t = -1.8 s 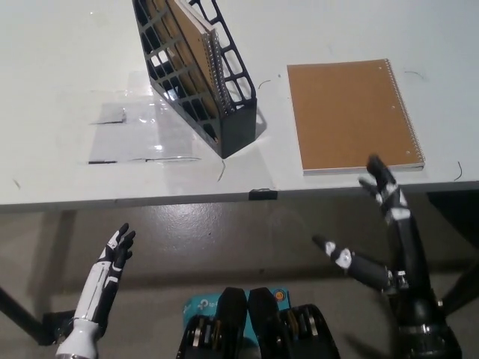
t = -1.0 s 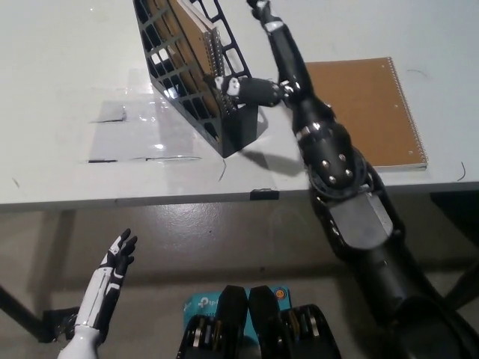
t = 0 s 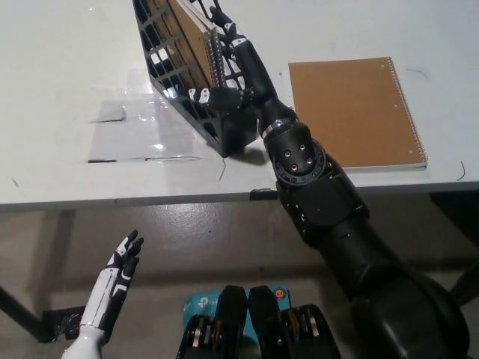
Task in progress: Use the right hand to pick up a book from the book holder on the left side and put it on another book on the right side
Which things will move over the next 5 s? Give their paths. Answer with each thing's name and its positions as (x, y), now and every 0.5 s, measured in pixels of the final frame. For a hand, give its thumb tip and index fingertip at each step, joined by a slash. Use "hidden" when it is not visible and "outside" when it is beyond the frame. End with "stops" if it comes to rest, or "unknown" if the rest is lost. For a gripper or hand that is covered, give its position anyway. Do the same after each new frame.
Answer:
brown spiral notebook: (191, 54) (189, 52) (189, 45) (189, 42) (194, 46) (192, 49) (188, 54) stops
left hand: (137, 258)/(135, 230) (138, 259)/(136, 230) (141, 260)/(141, 232) (146, 261)/(146, 234) (148, 261)/(150, 234) (150, 260)/(151, 234) (153, 263)/(155, 236) (156, 266)/(158, 238) (157, 269)/(159, 241) (160, 270)/(162, 242) (163, 267)/(164, 239)
right hand: (182, 93)/(212, 7) (195, 86)/(216, 31) (197, 61)/(231, 26) (199, 55)/(231, 22) outside outside (201, 49)/(209, 1) (202, 51)/(210, 2) (194, 35)/(235, 1) (191, 17)/(243, 0) (188, 51)/(223, 0)

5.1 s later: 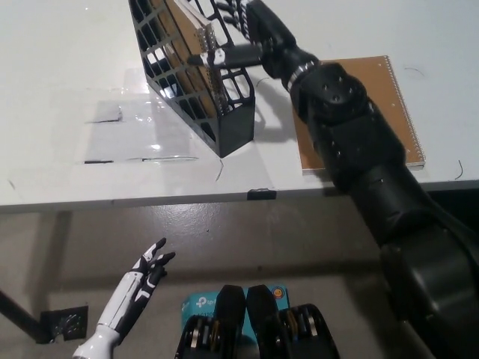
brown spiral notebook: (188, 54) (188, 52) (188, 52) (188, 52) (190, 48) (193, 39) (202, 30) (207, 12) (238, 2) hidden hidden
left hand: (163, 266)/(165, 239) (166, 264)/(169, 237) (175, 262)/(174, 239) (179, 261)/(178, 239) (182, 260)/(181, 237) (182, 258)/(184, 232) (181, 258)/(186, 234) (182, 257)/(188, 234) (184, 254)/(191, 232) (185, 254)/(192, 232) (181, 260)/(187, 233)
right hand: (188, 61)/(219, 0) (176, 48)/(204, 0) (171, 61)/(197, 0) (175, 76)/(198, 4) (190, 59)/(218, 13) (201, 41)/(234, 11) (224, 21)/(263, 4) outside outside outside outside

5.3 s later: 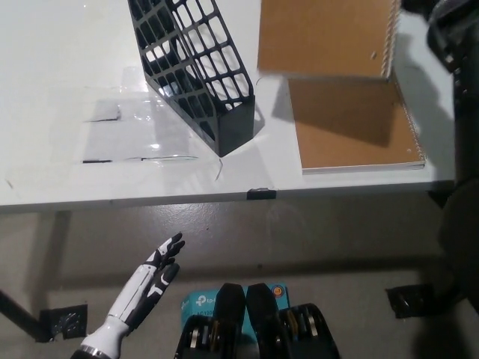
brown spiral notebook: (328, 13) (340, 57) (368, 65) (371, 78) (361, 97) (352, 100) (345, 104) stops
left hand: (177, 264)/(181, 233) (173, 264)/(177, 234) (173, 265)/(175, 234) (172, 265)/(175, 234) (172, 264)/(175, 234) (172, 264)/(174, 233) (173, 264)/(174, 233) (173, 263)/(176, 233) (176, 245)/(179, 216) (180, 222)/(182, 194) (172, 190)/(175, 159)
right hand: outside (381, 0)/(403, 0) (412, 0)/(433, 0) (410, 7)/(432, 6) (400, 28)/(422, 24) (406, 40)/(424, 24) (394, 21)/(420, 4) (382, 3)/(419, 0) (369, 53)/(412, 12) (354, 119)/(404, 26) (327, 198)/(368, 107)

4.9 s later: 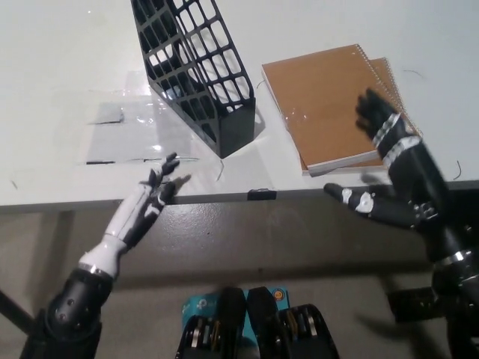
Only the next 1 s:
left hand: (173, 183)/(176, 153) (168, 215)/(169, 180) (169, 271)/(172, 241)
right hand: (325, 187)/(369, 90) (334, 242)/(365, 178) (335, 297)/(361, 238)

